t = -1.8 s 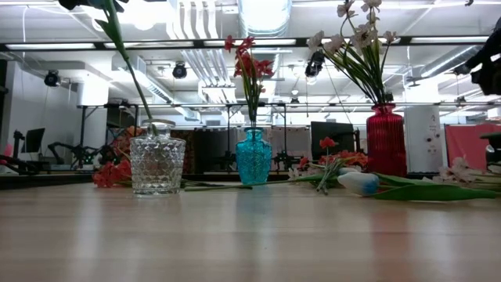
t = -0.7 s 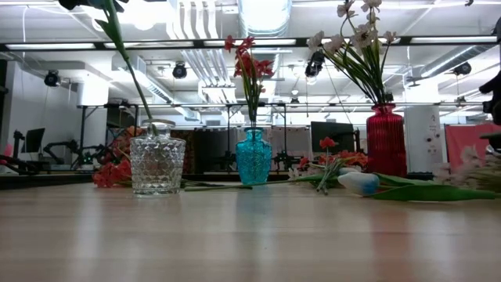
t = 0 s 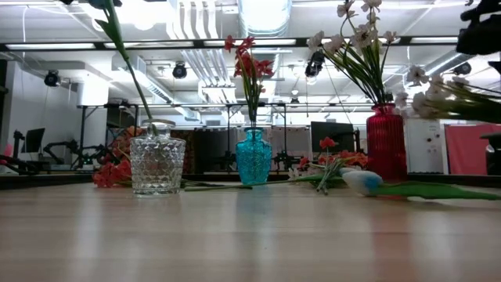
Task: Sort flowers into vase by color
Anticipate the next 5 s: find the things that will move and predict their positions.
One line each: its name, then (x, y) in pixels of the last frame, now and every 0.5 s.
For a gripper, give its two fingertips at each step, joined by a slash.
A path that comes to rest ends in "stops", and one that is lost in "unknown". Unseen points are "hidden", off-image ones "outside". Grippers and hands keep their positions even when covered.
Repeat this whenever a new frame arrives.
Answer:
white flower bunch: (456, 101) (449, 80) (449, 13) (427, 22) (419, 17) (431, 9) (406, 7) (371, 6) (365, 13) (378, 24) (382, 29)
robot's left gripper: (123, 4)/outside outside outside outside outside outside outside outside stops
robot's right gripper: outside (499, 103)/(499, 103) (468, 36)/(468, 37) outside outside outside outside outside outside outside outside

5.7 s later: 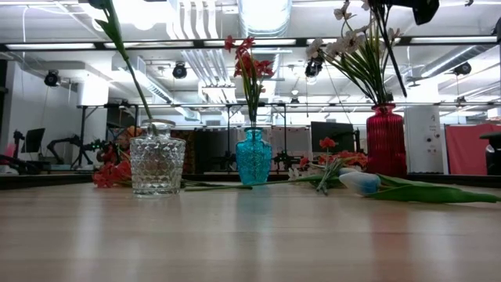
white flower bunch: (384, 33) (381, 32) (380, 32) (380, 33) (380, 34) (380, 35) (379, 36) (377, 36) (377, 37) (374, 38) (372, 38)
robot's right gripper: outside outside outside (369, 2)/(369, 3) (368, 8)/(368, 8) (368, 10)/(368, 10) (369, 19)/(370, 22) (370, 26)/(372, 32) (372, 34)/(375, 46) (379, 40)/(383, 57) (379, 28)/(383, 46)

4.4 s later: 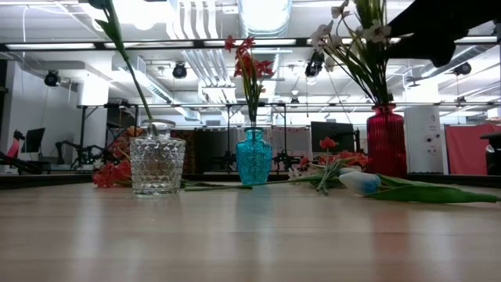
white flower bunch: (375, 38) (372, 38) (373, 38) (372, 38) (372, 39) (372, 39) (372, 41) (371, 43) (374, 43) (379, 43) (384, 43)
robot's right gripper: (377, 37)/(380, 55) (380, 31)/(384, 50) (380, 16)/(383, 32) (368, 6)/(371, 15) (372, 10)/(372, 11) (382, 22)/(382, 23) (389, 35)/(390, 35) (394, 45)/(394, 45) (394, 38)/(395, 39) (397, 23)/(402, 32) (403, 1)/(407, 12)

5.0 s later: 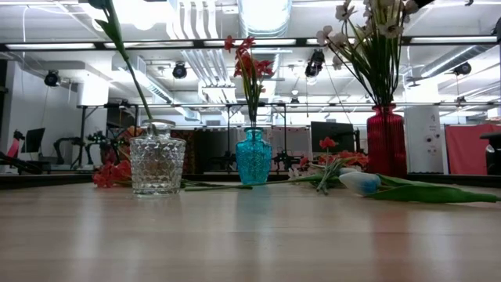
robot's left gripper: outside outside outside (175, 26)/(174, 26) (162, 63)/(162, 63) (149, 84)/(149, 84) (141, 110)/(141, 110) (131, 146)/(131, 146) (148, 158)/(148, 158) (163, 164)/(161, 164) (160, 174)/(150, 170)
robot's right gripper: (403, 1)/(407, 12) outside/(415, 1) outside outside outside outside outside outside outside stops

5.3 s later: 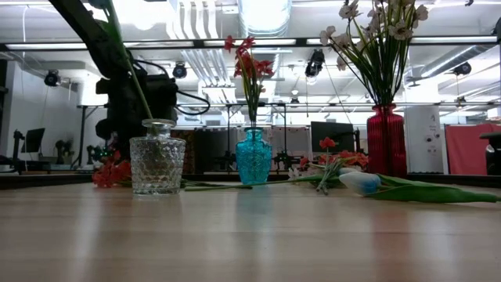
red flower bunch: (147, 177) (145, 176) (138, 167) (132, 158) (130, 104) (136, 50) (150, 21) (166, 7) (180, 6) (194, 5) (197, 2)
robot's left gripper: (160, 177)/(148, 175) (155, 180)/(148, 181) (151, 181)/(151, 181) (148, 154)/(148, 154) (144, 97)/(144, 97) (145, 39)/(145, 39) (159, 18)/(159, 18) outside outside outside outside

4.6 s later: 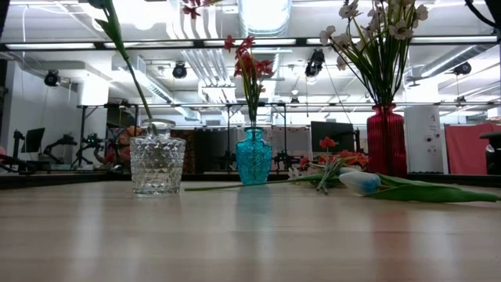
red flower bunch: (197, 5) (197, 1) hidden hidden hidden hidden hidden hidden hidden (211, 4) (207, 5)

